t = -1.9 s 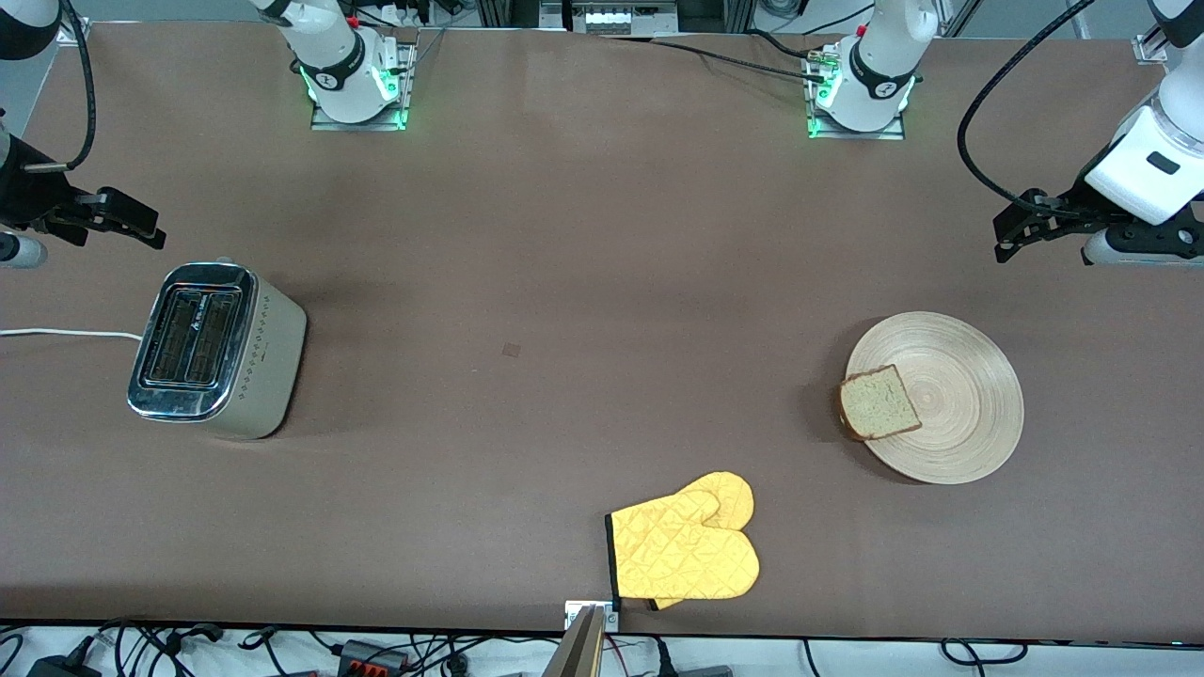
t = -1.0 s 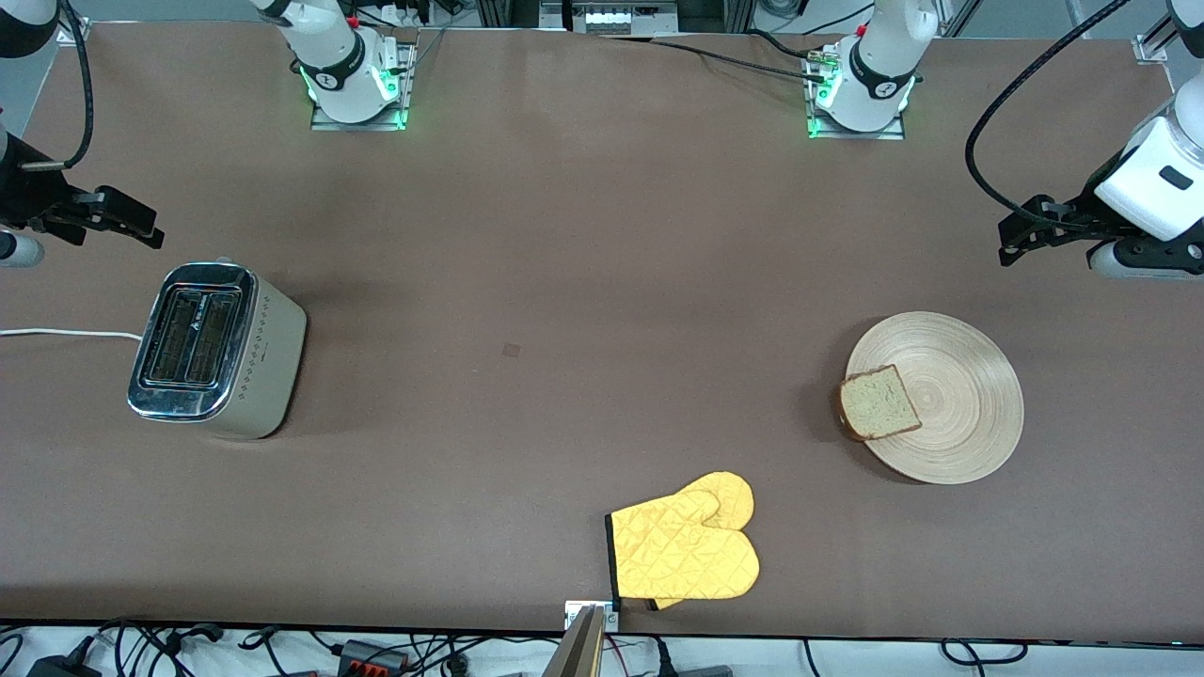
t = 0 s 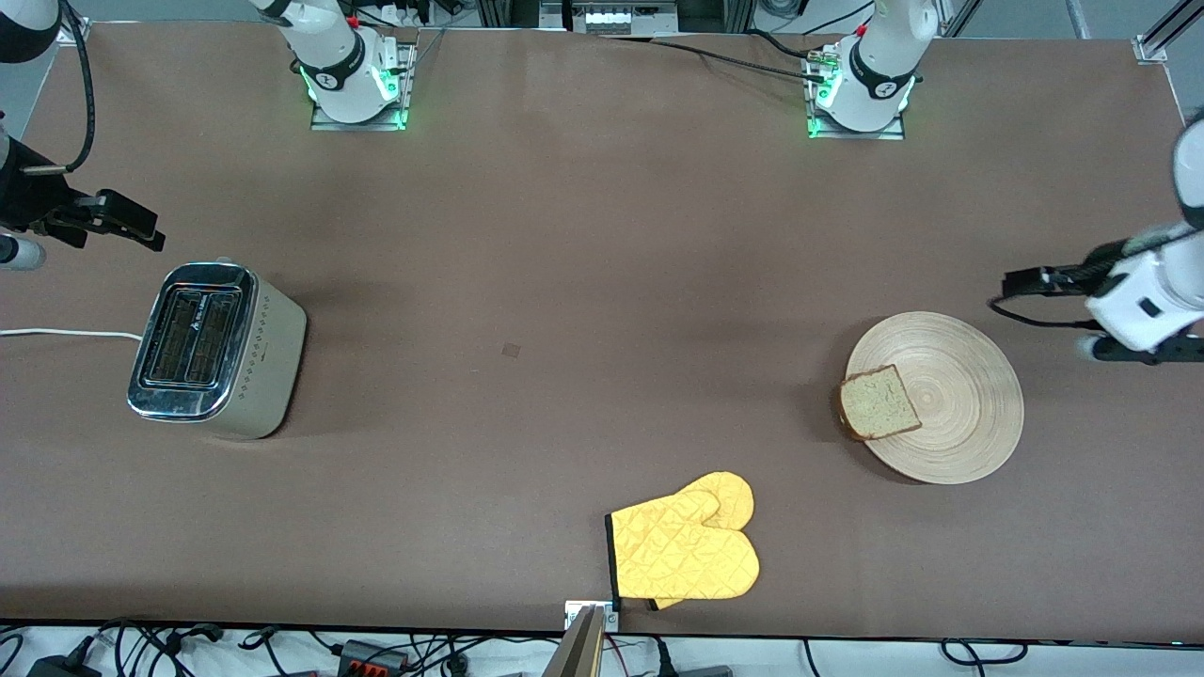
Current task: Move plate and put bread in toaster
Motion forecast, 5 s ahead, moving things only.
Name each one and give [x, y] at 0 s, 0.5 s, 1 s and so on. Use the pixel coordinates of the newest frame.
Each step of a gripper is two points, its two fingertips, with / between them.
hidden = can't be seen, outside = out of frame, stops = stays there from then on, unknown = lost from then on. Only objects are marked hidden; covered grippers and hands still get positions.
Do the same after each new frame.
round wooden plate: [933, 397] [933, 397] [933, 397] [933, 397] [933, 397] [927, 401] [837, 387] [728, 369] [666, 369] stops
slice of bread: [879, 402] [879, 402] [879, 402] [879, 402] [879, 402] [869, 404] [779, 378] [672, 348] [610, 353] stops
left gripper: [164, 244]/[156, 220] [175, 254]/[168, 231] [177, 254]/[169, 231] [226, 257]/[222, 234] [281, 256]/[278, 232] [297, 266]/[295, 241] [299, 272]/[297, 247] [304, 274]/[302, 250] [326, 271]/[326, 247] [341, 281]/[341, 258] [413, 312]/[413, 295]
right gripper: [1001, 297]/[1006, 276] [1048, 347]/[1048, 339] [1041, 362]/[1039, 354] [1008, 377]/[1005, 370] [996, 383]/[993, 377] [989, 389]/[987, 384] [901, 389]/[900, 384] [794, 387]/[794, 381] [730, 381]/[730, 375] [741, 388]/[741, 376] [826, 360]/[834, 342]

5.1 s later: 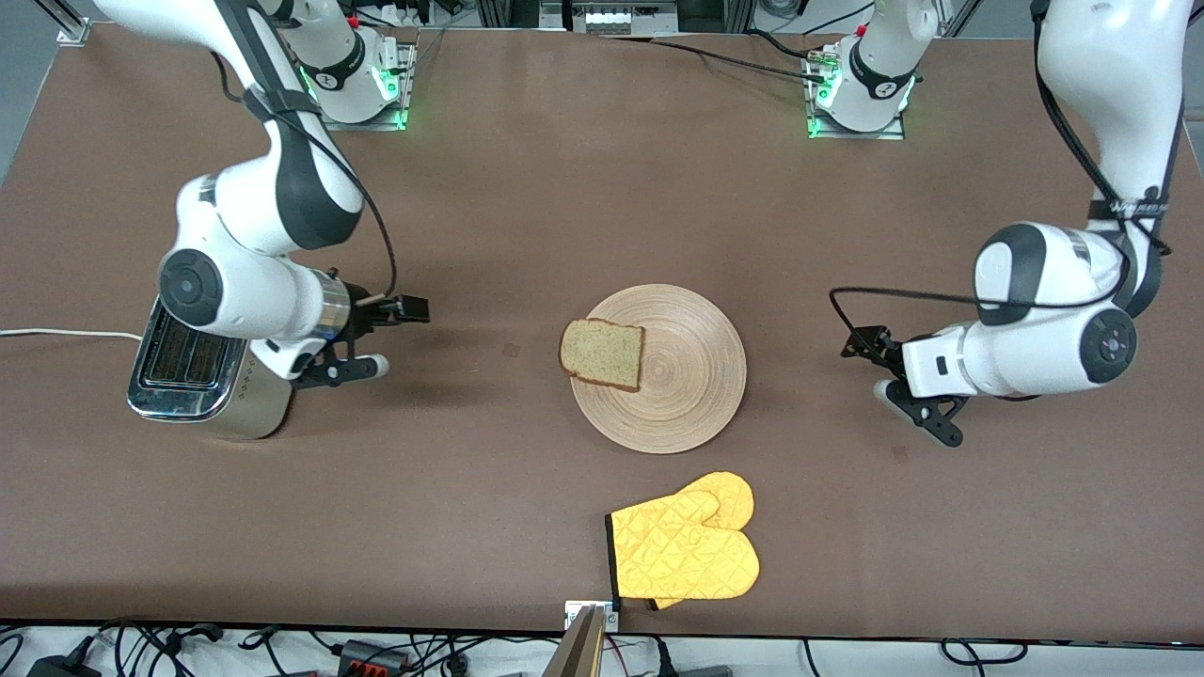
slice of bread: [602, 354] [602, 354] [602, 354] [602, 354] [602, 354] [588, 361] [487, 363] [339, 330] [219, 316] [179, 320] [178, 326]
left gripper: [427, 318]/[427, 303] [522, 333]/[520, 320] [545, 339]/[543, 327] [568, 344]/[567, 335] [583, 348]/[581, 340] [564, 353]/[562, 346] [470, 352]/[468, 344] [339, 319]/[337, 311] [223, 301]/[221, 293] [178, 306]/[176, 298] [178, 317]/[176, 310]
right gripper: [843, 354]/[852, 335] [885, 337]/[887, 315] [912, 302]/[912, 275] [938, 268]/[938, 235] [959, 244]/[958, 209] [962, 246]/[960, 211] [966, 247]/[965, 211] stops

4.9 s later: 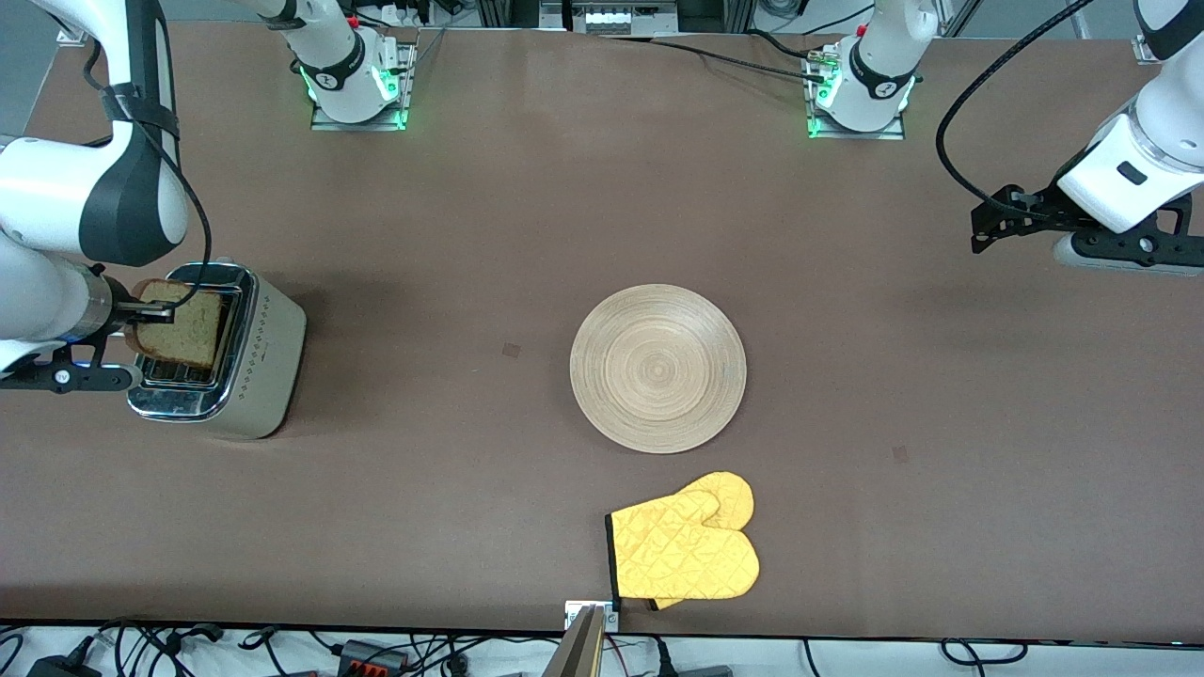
slice of bread: [177, 325] [183, 326] [191, 328] [204, 330] [209, 331] hidden hidden hidden [209, 331] stops
left gripper: [175, 316]/[173, 308] [189, 322]/[187, 314] [200, 326]/[198, 319] [200, 331]/[198, 314] [228, 330]/[226, 307] [283, 336]/[283, 314] [317, 348]/[321, 327] [280, 350]/[281, 328] [226, 346]/[222, 323] [150, 323]/[143, 297] [169, 282]/[161, 257]

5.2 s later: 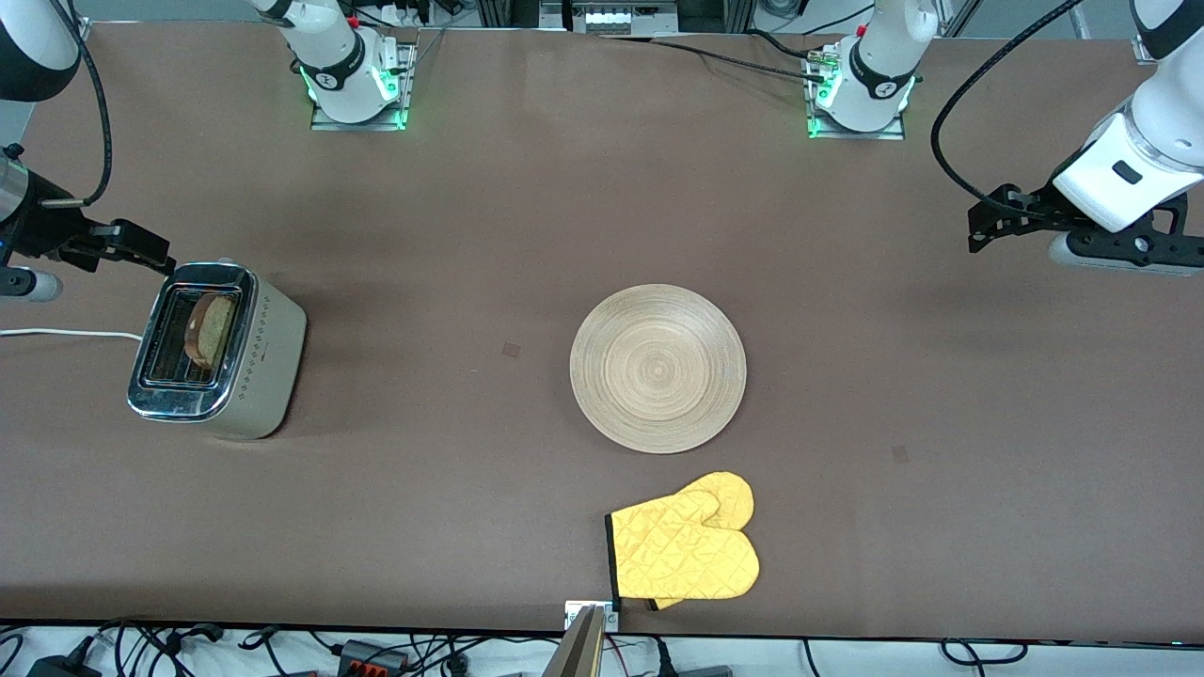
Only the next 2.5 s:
left gripper: [175, 269]/[167, 244] [170, 266]/[162, 241] [166, 262]/[158, 235] [162, 256]/[156, 228] [156, 250]/[150, 222] [158, 246]/[150, 220]

